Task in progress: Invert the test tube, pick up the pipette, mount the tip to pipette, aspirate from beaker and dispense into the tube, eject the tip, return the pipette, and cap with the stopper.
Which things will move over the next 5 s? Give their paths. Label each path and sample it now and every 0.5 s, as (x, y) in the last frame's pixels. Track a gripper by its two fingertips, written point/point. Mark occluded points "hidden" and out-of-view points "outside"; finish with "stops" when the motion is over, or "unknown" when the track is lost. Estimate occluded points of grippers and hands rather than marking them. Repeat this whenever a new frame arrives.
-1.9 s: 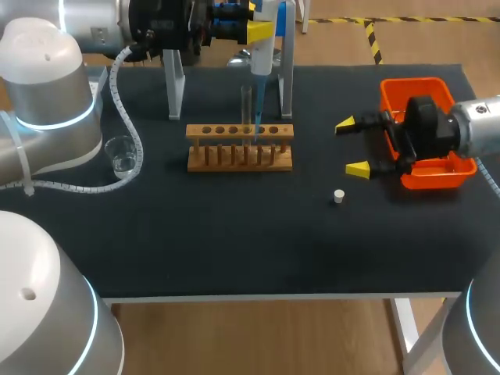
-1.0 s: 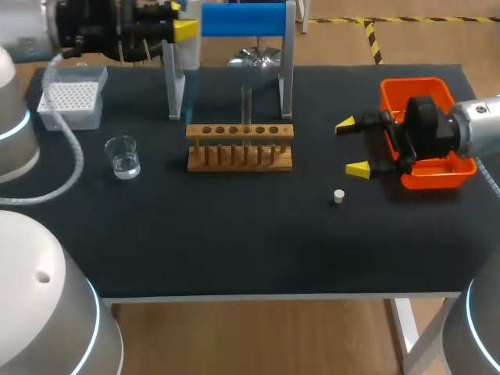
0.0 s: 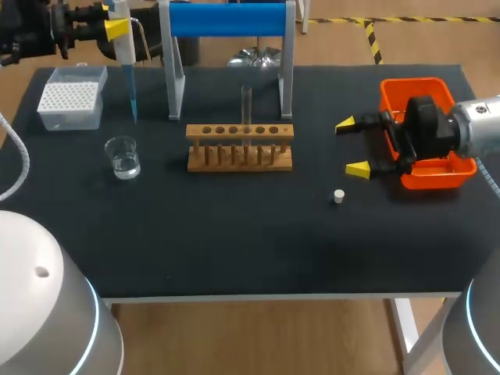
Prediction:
white pipette with blue tip: (123, 45) (114, 50) (105, 55) (96, 60) stops
robot's left gripper: (126, 13)/(128, 21) (109, 20)/(111, 28) (98, 26)/(100, 34) stops
robot's right gripper: (343, 168)/(333, 133) (343, 168)/(333, 133) (343, 168)/(333, 133) (343, 168)/(333, 133) (343, 168)/(333, 133) (342, 168)/(332, 134) (291, 183)/(280, 146) (236, 182)/(233, 145) (206, 176)/(211, 141) (190, 171)/(202, 140) (173, 171)/(187, 141)

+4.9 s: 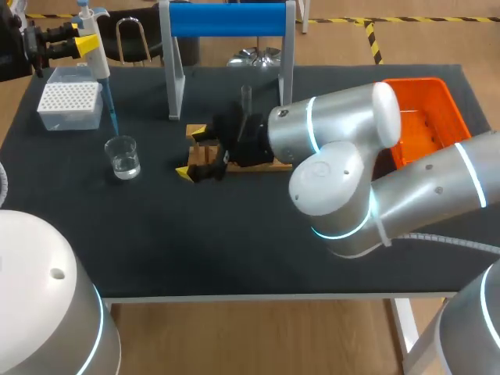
white pipette with blue tip: (96, 60) (96, 60) (96, 60) (96, 60) (96, 60) (96, 60) (97, 66) (98, 73) (100, 80) (101, 87) (101, 91)
robot's left gripper: (95, 29)/(97, 36) (95, 29)/(97, 36) (95, 29)/(97, 36) (95, 29)/(97, 36) (95, 29)/(97, 36) (95, 29)/(97, 36) (95, 35)/(98, 43) (96, 42)/(99, 50) (97, 51)/(100, 58) (100, 59)/(102, 67) (99, 63)/(101, 70)
robot's right gripper: (177, 171)/(190, 140) (167, 169)/(183, 139) (163, 169)/(179, 140) (159, 172)/(176, 142) stops

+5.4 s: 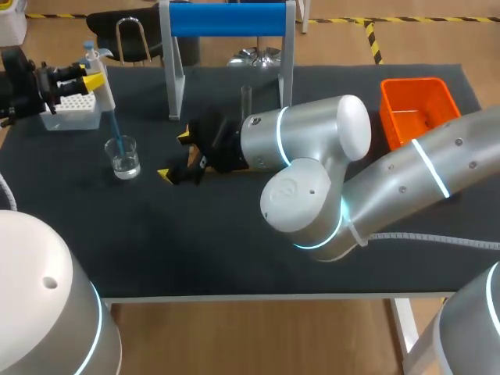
robot's right gripper: (159, 173)/(176, 143) (159, 173)/(176, 143) (159, 173)/(176, 143) (159, 173)/(176, 143) (159, 173)/(176, 143) (158, 173)/(175, 143) (153, 154)/(170, 123) (149, 119)/(159, 85) (136, 87)/(138, 69) (112, 57)/(112, 57) (95, 47)/(95, 47)

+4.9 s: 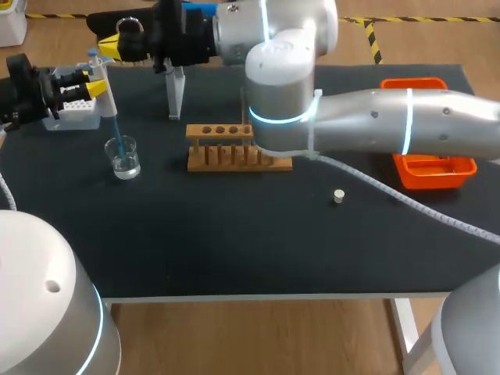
robot's right gripper: (98, 49)/(98, 49) (88, 42)/(88, 42) (80, 40)/(80, 40) (77, 45)/(77, 44) (75, 48)/(75, 48) (77, 52)/(77, 52) (80, 61)/(80, 61) (76, 48)/(76, 48) (91, 42)/(94, 25) (153, 62)/(152, 29) (218, 78)/(213, 48)

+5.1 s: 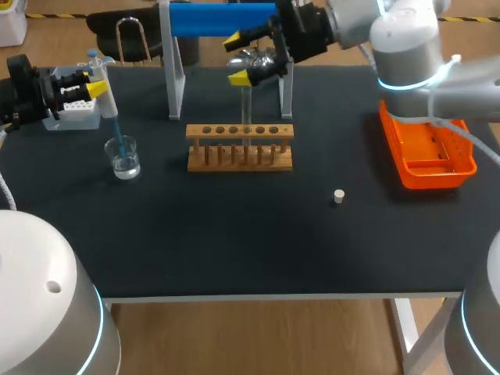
white pipette with blue tip: (105, 102) (105, 102) (105, 102) (105, 102) (105, 102) (105, 102) (105, 102) (105, 102) (105, 102) (107, 94) (110, 80)
robot's left gripper: (103, 75)/(105, 81) (103, 75)/(105, 81) (103, 75)/(105, 81) (103, 75)/(105, 81) (103, 75)/(105, 81) (103, 75)/(105, 81) (103, 75)/(105, 81) (103, 75)/(105, 81) (103, 75)/(105, 81) (103, 75)/(106, 82) (103, 64)/(105, 71)
robot's right gripper: (227, 80)/(222, 51) (245, 95)/(240, 66) (250, 110)/(244, 83) (248, 120)/(242, 94) (238, 124)/(233, 97) (232, 127)/(230, 100) stops

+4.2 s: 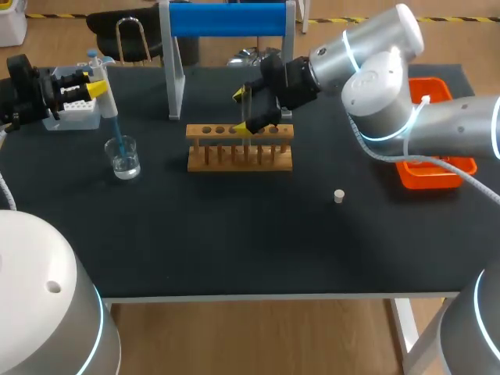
white pipette with blue tip: (105, 102) (108, 88) (111, 75) (118, 61) (142, 47) (166, 33) (193, 20) (228, 9) (242, 6) (245, 7) (246, 9)
robot's left gripper: (103, 75)/(105, 81) (103, 72)/(105, 79) (103, 55)/(105, 63) (120, 26)/(122, 34) outside outside outside outside outside outside outside

